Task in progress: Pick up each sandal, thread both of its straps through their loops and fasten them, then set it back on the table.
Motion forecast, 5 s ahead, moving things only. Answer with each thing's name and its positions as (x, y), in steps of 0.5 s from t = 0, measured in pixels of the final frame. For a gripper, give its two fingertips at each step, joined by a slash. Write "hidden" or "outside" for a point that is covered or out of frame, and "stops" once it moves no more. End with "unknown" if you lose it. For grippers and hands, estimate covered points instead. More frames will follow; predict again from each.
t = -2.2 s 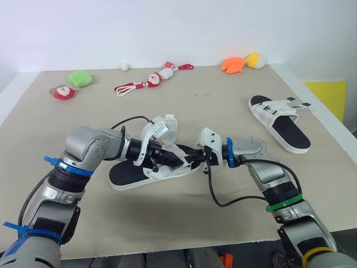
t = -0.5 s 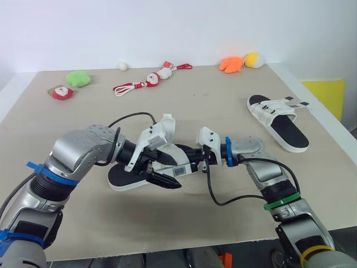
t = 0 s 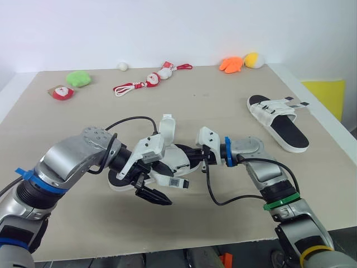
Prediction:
left gripper: (173, 176)/(172, 204) (165, 180)/(161, 210) (157, 180)/(152, 211) (149, 175)/(147, 205) (142, 170)/(142, 198) (130, 203)/(136, 219) (142, 220)/(145, 225) (141, 193)/(143, 194) (145, 152)/(146, 151) (158, 145)/(159, 144) (163, 148)/(164, 148)
right gripper: (183, 152)/(184, 157) (183, 152)/(184, 157) (182, 152)/(183, 157) (182, 152)/(183, 157) (182, 152)/(183, 157) (181, 152)/(183, 157) (181, 153)/(182, 157) (180, 157)/(181, 162) stops

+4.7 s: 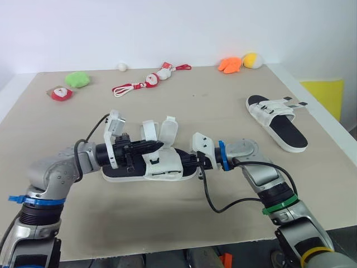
left gripper: (163, 145)/(164, 143) (163, 151)/(164, 150) (164, 157)/(165, 157) (166, 165)/(167, 166) (164, 168)/(170, 178) (151, 176)/(160, 194) (141, 186)/(150, 204) (154, 182)/(165, 199) (158, 187)/(163, 195) (155, 209)/(157, 212) (152, 227)/(153, 230)

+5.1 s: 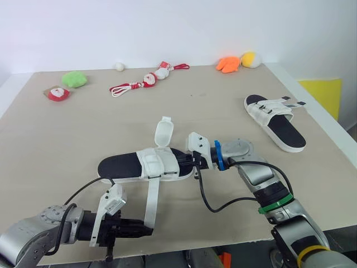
left gripper: (152, 229)/(153, 232) (131, 208)/(138, 235) (139, 187)/(137, 210) (152, 192)/(147, 215) (165, 201)/(158, 224) (170, 203)/(162, 225) (168, 208)/(165, 215) (165, 186)/(165, 187) (164, 156)/(164, 156) (161, 132)/(162, 130) (153, 130)/(154, 128)

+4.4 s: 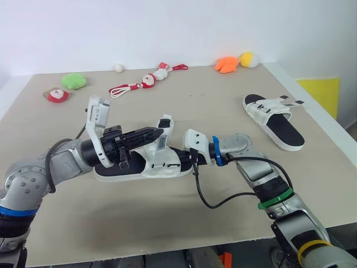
left gripper: (162, 132)/(164, 131) (155, 130)/(156, 129) (147, 128)/(148, 126) (145, 129)/(146, 127) (149, 133)/(150, 131) (149, 135)/(150, 133) (150, 137)/(151, 135) (151, 139)/(151, 136) (138, 133)/(141, 129) (148, 138)/(155, 148) (146, 140)/(155, 150)

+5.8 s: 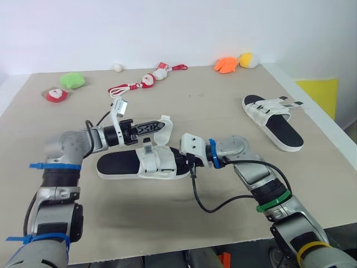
left gripper: (161, 128)/(166, 125) (166, 128)/(172, 118) (160, 130)/(168, 115) (137, 120)/(148, 123) (148, 123)/(160, 135) (163, 129)/(167, 136) (164, 105)/(164, 109) (171, 123)/(169, 125) (178, 151)/(176, 152) (175, 140)/(169, 143) (130, 82)/(150, 112)

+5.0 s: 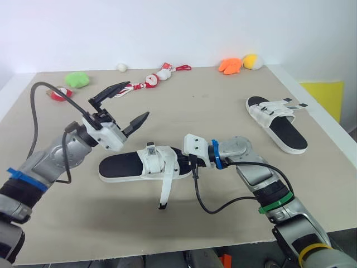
left gripper: (130, 82)/(150, 112) (137, 140)/(148, 162) (150, 183)/(158, 203) (164, 181)/(174, 196) (169, 160)/(174, 166) (173, 144)/(175, 143) (174, 152)/(175, 153) (175, 160)/(176, 161) (176, 162)/(177, 163) (178, 165)/(179, 167) (178, 169)/(179, 170)

